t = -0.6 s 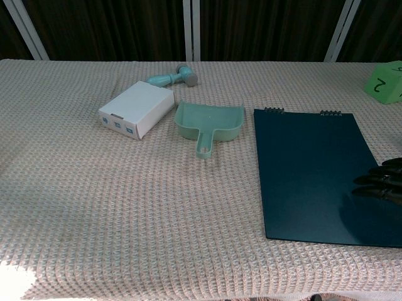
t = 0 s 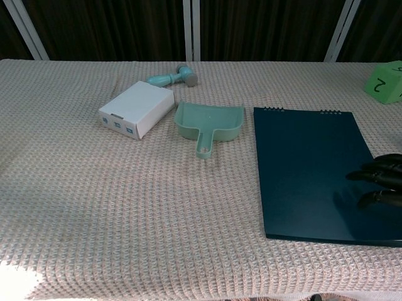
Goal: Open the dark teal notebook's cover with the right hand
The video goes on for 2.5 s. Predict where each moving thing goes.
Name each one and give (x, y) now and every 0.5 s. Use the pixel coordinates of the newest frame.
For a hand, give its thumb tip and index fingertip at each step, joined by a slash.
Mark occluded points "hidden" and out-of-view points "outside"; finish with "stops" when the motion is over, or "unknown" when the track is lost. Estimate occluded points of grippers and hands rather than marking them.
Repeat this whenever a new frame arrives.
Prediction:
dark teal spiral notebook: (322, 176) (322, 175) (321, 155) (320, 126) (317, 134) (313, 150)
right black robot hand: (391, 208)/(358, 206) (384, 195)/(381, 191) (349, 74)/(351, 70) (330, 4)/(339, 5) (331, 5)/(337, 0) (336, 12)/(344, 0)

